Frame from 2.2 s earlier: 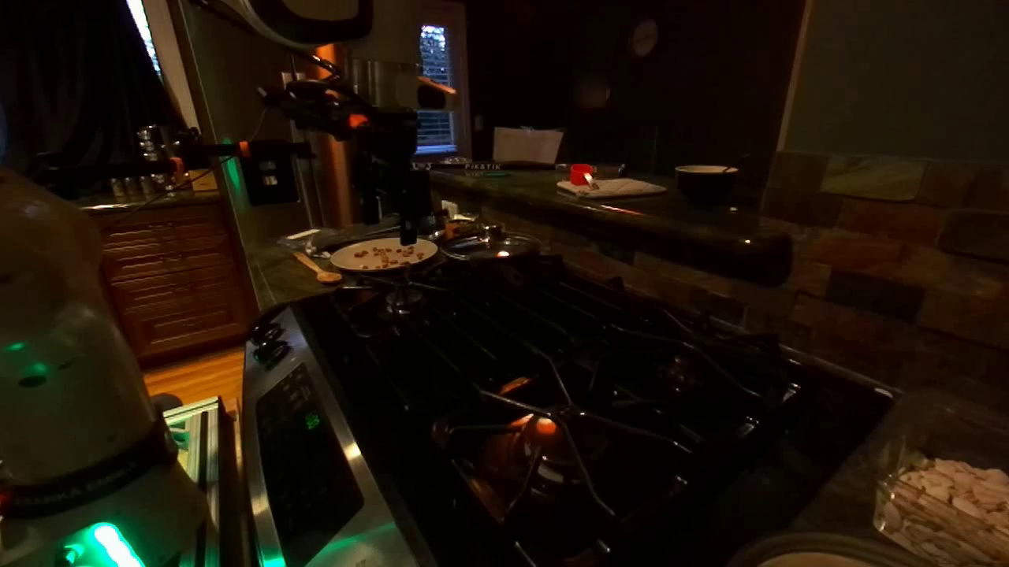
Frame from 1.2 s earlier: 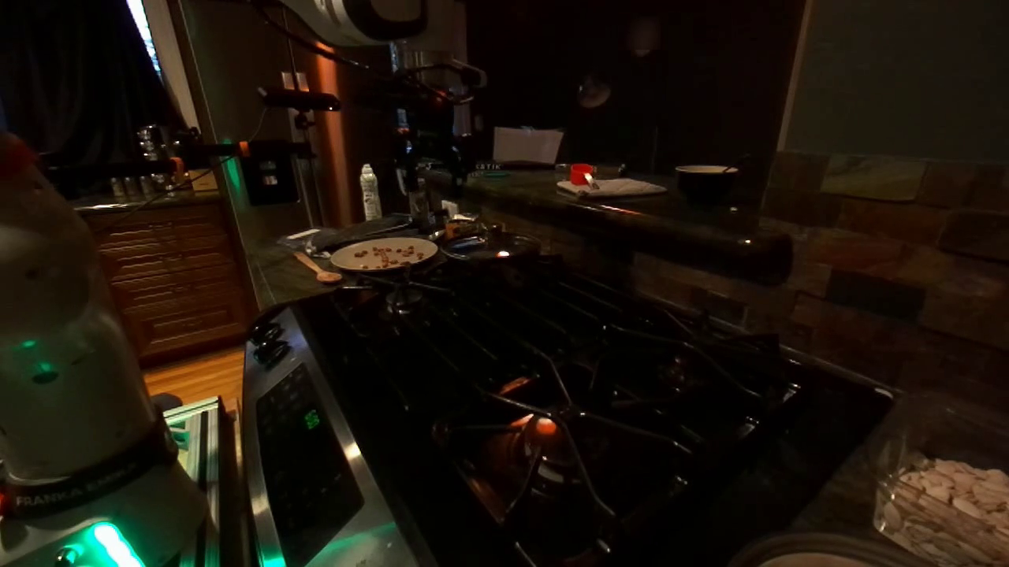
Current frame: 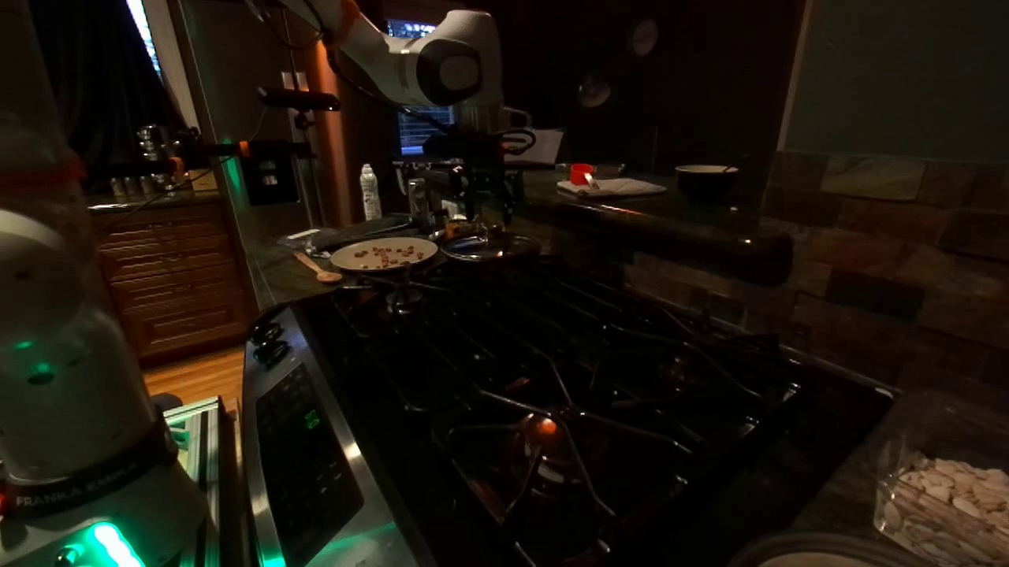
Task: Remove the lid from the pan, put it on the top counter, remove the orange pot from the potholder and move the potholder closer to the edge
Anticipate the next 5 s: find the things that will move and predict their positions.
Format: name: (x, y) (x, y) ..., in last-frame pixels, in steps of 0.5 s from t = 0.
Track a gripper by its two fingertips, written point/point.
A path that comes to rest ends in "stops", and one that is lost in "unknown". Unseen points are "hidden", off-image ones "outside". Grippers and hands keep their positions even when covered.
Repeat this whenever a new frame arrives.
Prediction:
glass pan lid: (490, 244) (490, 244) (489, 217) (509, 198) (543, 196) (577, 193) (610, 190) (634, 195) (646, 198) stops
robot gripper: (508, 225)/(468, 222) (501, 230)/(480, 228) (495, 204)/(482, 202) (514, 186)/(501, 185) (549, 184)/(535, 182) (583, 182)/(569, 180) (617, 179)/(603, 177) (640, 185)/(626, 184) (654, 187)/(640, 186) (659, 176)/(620, 171) (636, 150)/(598, 147)

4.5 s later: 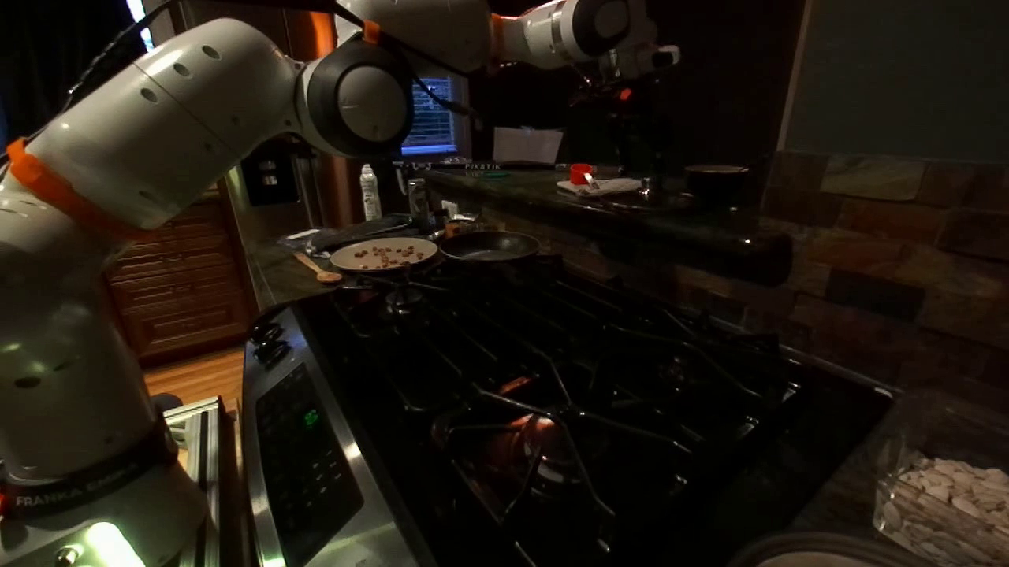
small orange pot: (583, 175) (583, 175) (583, 175) (583, 175) (583, 175) (583, 175) (583, 175) (583, 175) (580, 175) (561, 170) (532, 162)
robot gripper: (661, 178)/(621, 173) (636, 150)/(598, 147) (631, 151)/(588, 148) (627, 152)/(586, 149) (616, 162)/(574, 159) (598, 169)/(568, 164) (601, 170)/(575, 165) (598, 177)/(574, 171) (592, 179)/(575, 172) (570, 173)/(558, 167) (541, 165)/(529, 159)

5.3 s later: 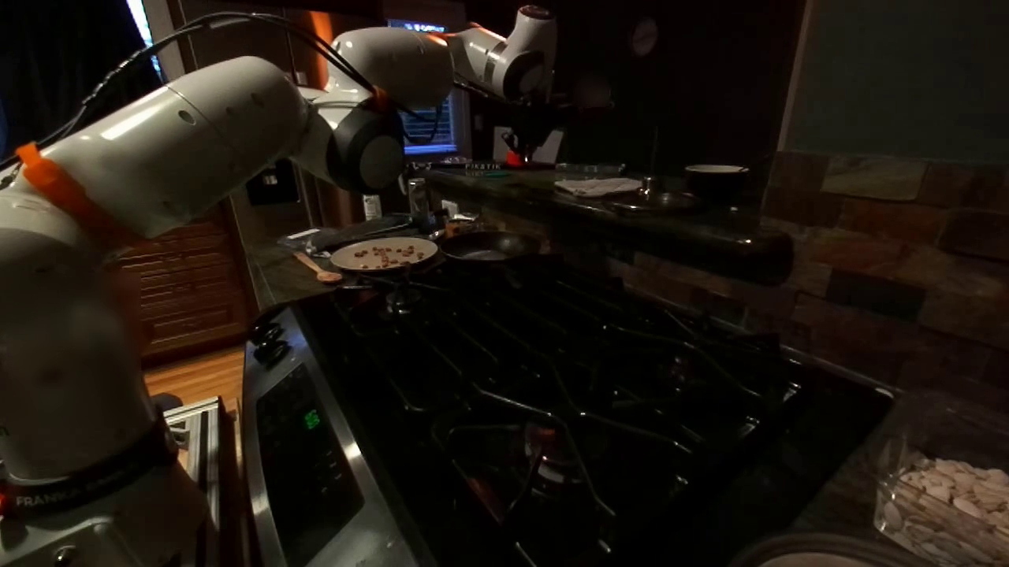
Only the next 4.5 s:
white potholder: (602, 187) (602, 187) (602, 187) (602, 187) (601, 187) (599, 188) (588, 189) (578, 191) stops
robot gripper: (525, 161)/(514, 154) (526, 177)/(514, 171) (529, 182)/(507, 170) (558, 184)/(529, 175) (590, 185)/(556, 180) (614, 186)/(575, 184) (605, 189)/(566, 184) (595, 189)/(557, 183) (587, 168)/(548, 163) (578, 147)/(538, 144)

